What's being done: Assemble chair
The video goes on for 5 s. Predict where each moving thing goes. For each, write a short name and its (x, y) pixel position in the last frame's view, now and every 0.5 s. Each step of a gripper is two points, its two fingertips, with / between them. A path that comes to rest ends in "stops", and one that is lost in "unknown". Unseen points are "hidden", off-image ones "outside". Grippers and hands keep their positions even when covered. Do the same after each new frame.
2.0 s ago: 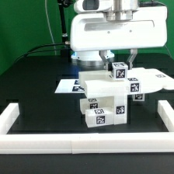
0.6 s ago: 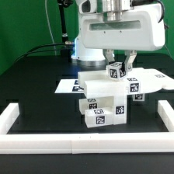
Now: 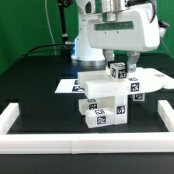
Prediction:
gripper: (115, 69)/(127, 71) (110, 68)/(139, 67) (107, 71)/(137, 69) (117, 70)/(130, 70) (114, 71)/(126, 72) (116, 71)/(122, 73) (115, 71)/(125, 73) (110, 72)/(138, 73) (103, 76)/(134, 74) (112, 76)/(125, 76) (113, 75)/(125, 76)

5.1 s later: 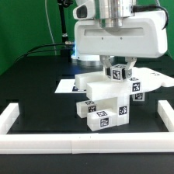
white tagged cube nut: (120, 73) (119, 73) (120, 74) (120, 74) (120, 74) (120, 74) (121, 74) (120, 74) (121, 75) (122, 76) (123, 76)
gripper: (113, 75)/(124, 76) (114, 75)/(121, 77) (116, 75)/(118, 78) (117, 75)/(118, 79) (116, 73)/(134, 77) (106, 75)/(135, 76) (114, 76)/(127, 77) (115, 75)/(124, 78) (118, 76)/(121, 79) (117, 73)/(132, 78) (117, 74)/(144, 76)

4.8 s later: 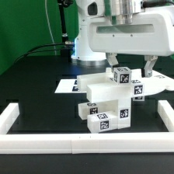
white tagged cube nut: (123, 76) (123, 76) (124, 76) (125, 75) (122, 75) (118, 76) (118, 77) (118, 77) stops
gripper: (119, 73)/(144, 76) (109, 76)/(140, 76) (111, 78)/(140, 75) (117, 77)/(135, 76) (117, 76)/(131, 77) (113, 76)/(123, 78) (114, 76)/(120, 79) (108, 75)/(126, 81) (102, 77)/(132, 78) (104, 80)/(136, 79) (114, 80)/(127, 80)

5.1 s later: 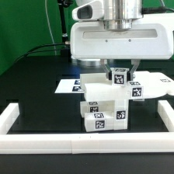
white tagged cube nut: (120, 77) (108, 77) (107, 78) (105, 78) (105, 78) (107, 78) (107, 79) (107, 79) (108, 79) (111, 79) (112, 79)
white chair assembly: (124, 97) (119, 98) (117, 98) (117, 98) (117, 98) (117, 99) (120, 99) (123, 100) (128, 102) (132, 103) (133, 103)
gripper: (114, 79)/(127, 80) (105, 80)/(116, 81) (103, 80)/(109, 82) (95, 79)/(117, 82) (93, 80)/(123, 81) (95, 80)/(120, 79) (101, 79)/(115, 80) (101, 79)/(112, 81) (108, 79)/(113, 81) (111, 79)/(113, 82) (119, 71)/(128, 77)

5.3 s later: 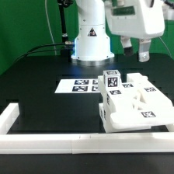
gripper: (130, 56)/(143, 60) (130, 57)/(143, 61) (134, 55)/(149, 59) (146, 47)/(164, 51) (149, 48)/outside (146, 51)/outside (134, 65)/(160, 63) (131, 73)/(156, 72) (130, 88)/(155, 88) (127, 94)/(151, 95) (134, 94)/(144, 95)

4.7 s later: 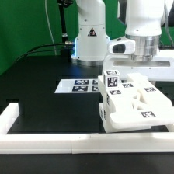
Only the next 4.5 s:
white tagged cube nut: hidden hidden (143, 71) (140, 62) (139, 57) (141, 60) (143, 63) (144, 67) (144, 70) (144, 74)
gripper: (131, 94)/(147, 95) (134, 94)/(144, 95) (137, 76)/(148, 76) (132, 56)/(144, 55) (133, 58)/(146, 57) (136, 54)/(149, 53) (136, 63)/(149, 62) (137, 68)/(150, 67) (137, 72)/(150, 72) (136, 74)/(149, 74)

